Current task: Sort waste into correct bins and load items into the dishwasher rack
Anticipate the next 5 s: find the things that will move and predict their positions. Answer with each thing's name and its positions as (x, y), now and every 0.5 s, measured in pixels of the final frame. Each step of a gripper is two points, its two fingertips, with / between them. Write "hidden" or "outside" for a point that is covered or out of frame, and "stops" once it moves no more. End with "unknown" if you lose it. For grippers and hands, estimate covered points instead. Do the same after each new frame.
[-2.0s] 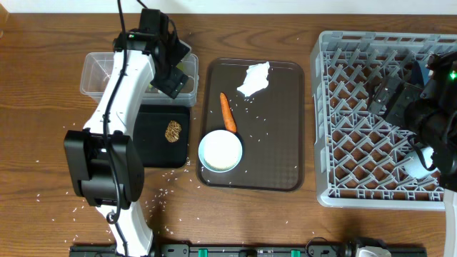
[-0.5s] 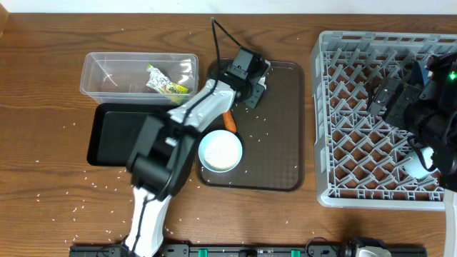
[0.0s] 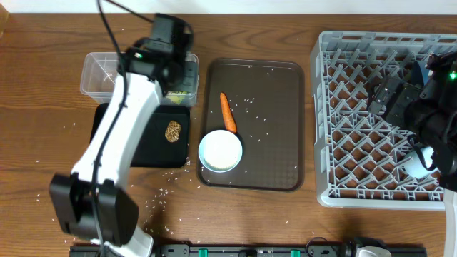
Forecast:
orange carrot: (228, 113) (228, 113) (228, 113) (228, 113) (228, 113) (228, 113) (209, 118) (190, 123) (171, 128) (151, 130) (136, 148)
robot's left gripper: (179, 79)/(180, 79) (155, 86)/(175, 85) (206, 132)/(226, 139) (219, 153)/(239, 160) (231, 120)/(250, 125) (218, 110)/(235, 111) (224, 118)/(234, 118) (229, 109)/(235, 109) (167, 128)/(174, 126) (148, 137)/(152, 131) (153, 135)/(171, 121)

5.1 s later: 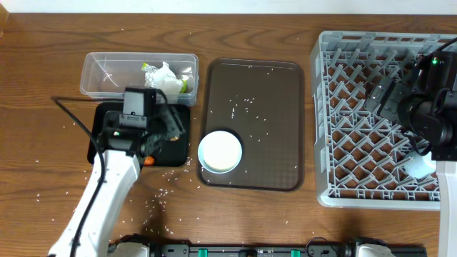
light blue bowl: (220, 151) (220, 151) (220, 151) (218, 148) (216, 145) (199, 126) (159, 117) (146, 119) (148, 120) (146, 118) (145, 117)
white rice: (221, 151) hidden hidden hidden hidden hidden (155, 124) (141, 138) (148, 144) stops
robot's left gripper: (161, 130)/(181, 120) (215, 155)/(235, 164) (231, 157)/(240, 163) (235, 158)/(236, 159) (232, 159)/(232, 159) (228, 125)/(229, 125) (166, 104)/(167, 103) (153, 117)/(153, 117) stops

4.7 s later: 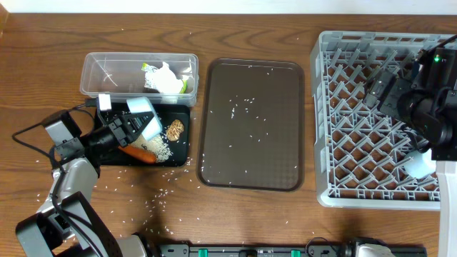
light blue bowl: (145, 118) (145, 116) (143, 105) (166, 85) (197, 96) (230, 115) (267, 107) (306, 92) (335, 92) (339, 105) (331, 105)
robot's left gripper: (151, 113)/(152, 113) (152, 111)/(152, 111) (151, 105)/(151, 105) (169, 72)/(169, 72) (226, 117)/(227, 117) (245, 135)/(245, 136) (289, 90)/(290, 90) (322, 60)/(323, 60) (360, 98)/(360, 98) (346, 94)/(348, 93) (327, 91)/(339, 84)
robot's right gripper: (369, 85)/(410, 103) (369, 85)/(410, 102) (369, 85)/(410, 102) (361, 83)/(401, 100) (357, 83)/(396, 100) (354, 88)/(392, 105) (361, 78)/(400, 94) (402, 95)/(443, 121) (393, 105)/(431, 131) stops

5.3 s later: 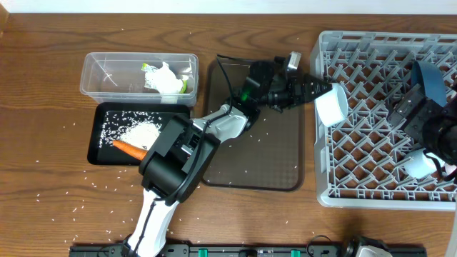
robot's left gripper: (316, 94)/(332, 86) (289, 78)/(305, 69) (189, 75)/(221, 67) (76, 140)/(124, 127) (70, 145)/(119, 131) stops
robot's right gripper: (393, 104)/(431, 131) (392, 104)/(431, 131) (371, 95)/(413, 107) (350, 113)/(396, 109) (349, 115)/(394, 111) (355, 122)/(406, 107) (324, 166)/(364, 146) (303, 171)/(336, 150) (302, 169)/(335, 147) (302, 168)/(336, 147) (306, 161)/(341, 141)

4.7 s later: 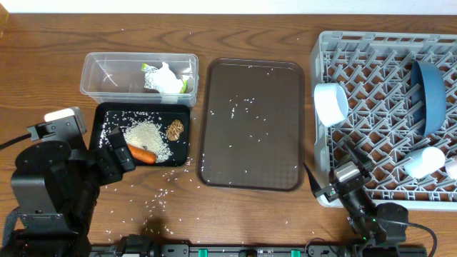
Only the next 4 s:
robot's left gripper: (70, 145)/(119, 131) (70, 145)/(119, 131) (69, 145)/(119, 131) (72, 127)/(125, 123) (106, 145)/(152, 149) (125, 146)/(164, 150) stops

